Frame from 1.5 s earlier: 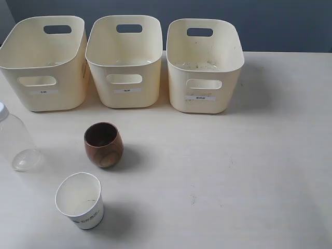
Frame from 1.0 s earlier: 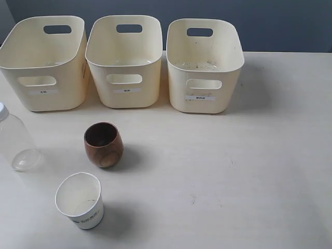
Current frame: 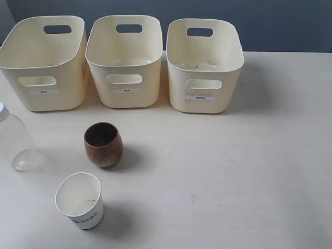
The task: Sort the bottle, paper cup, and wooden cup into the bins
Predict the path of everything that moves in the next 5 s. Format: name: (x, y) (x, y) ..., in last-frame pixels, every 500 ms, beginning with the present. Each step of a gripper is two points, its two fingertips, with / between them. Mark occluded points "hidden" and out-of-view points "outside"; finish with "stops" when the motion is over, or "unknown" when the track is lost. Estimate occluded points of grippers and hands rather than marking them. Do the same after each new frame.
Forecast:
brown wooden cup: (104, 145) (104, 145) (104, 145) (104, 145) (104, 145) (104, 145) (104, 145) (104, 145) (104, 140) (93, 115) (81, 93)
robot's right gripper: outside outside outside outside (121, 53)/(121, 53) (81, 118)/(94, 94) (86, 142)/(97, 120) (83, 150)/(94, 127) (95, 151)/(98, 144) (94, 142)/(95, 139) (53, 75)/(55, 71)

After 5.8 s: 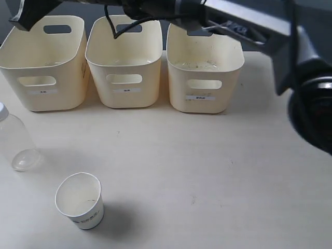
brown wooden cup: hidden (50, 7) (50, 30) (41, 69) (39, 79) (38, 81) stops
robot's right gripper: outside (44, 12)/(46, 10) (46, 37)/(48, 35) (49, 51)/(55, 45) (36, 40)/(44, 30) outside outside (49, 24)/(49, 24) (62, 151)/(62, 151) (61, 211)/(69, 171) (73, 227)/(80, 190)

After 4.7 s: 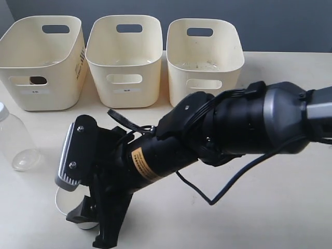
white paper cup: (80, 200) (80, 200) (80, 200) (80, 200) (82, 200) (83, 186) (101, 73) (122, 20) (125, 53) (125, 71) (125, 74)
robot's right gripper: (67, 220)/(74, 181) (73, 230)/(80, 192) (73, 231)/(80, 193) (73, 228)/(79, 196) (75, 232)/(81, 195) (85, 213)/(85, 210) (81, 60)/(81, 60) (122, 20)/(123, 20) (116, 46)/(123, 40) (109, 51)/(121, 42) (88, 37)/(99, 25)

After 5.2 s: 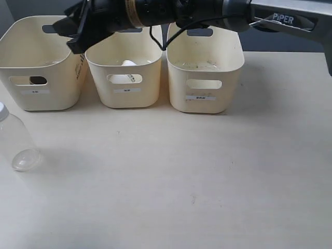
clear plastic bottle with white cap: (17, 139) (17, 139) (17, 139) (17, 139) (17, 139) (18, 137) (16, 121) (46, 78) (134, 23) (200, 9) (209, 30)
robot's right gripper: (55, 31)/(66, 16) outside/(5, 67) (2, 123)/(13, 97) outside/(20, 81) outside/(4, 89) outside/(1, 101) outside outside/(5, 41) outside outside outside

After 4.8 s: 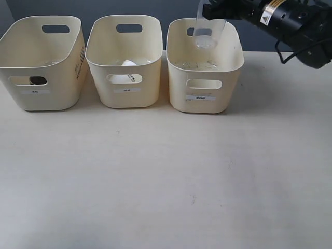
clear plastic bottle with white cap: (210, 21) (207, 45) (206, 60) (204, 61) stops
robot's right gripper: outside (198, 22)/(214, 16) (198, 39)/(213, 33) (198, 31)/(213, 26) outside outside outside outside outside outside outside

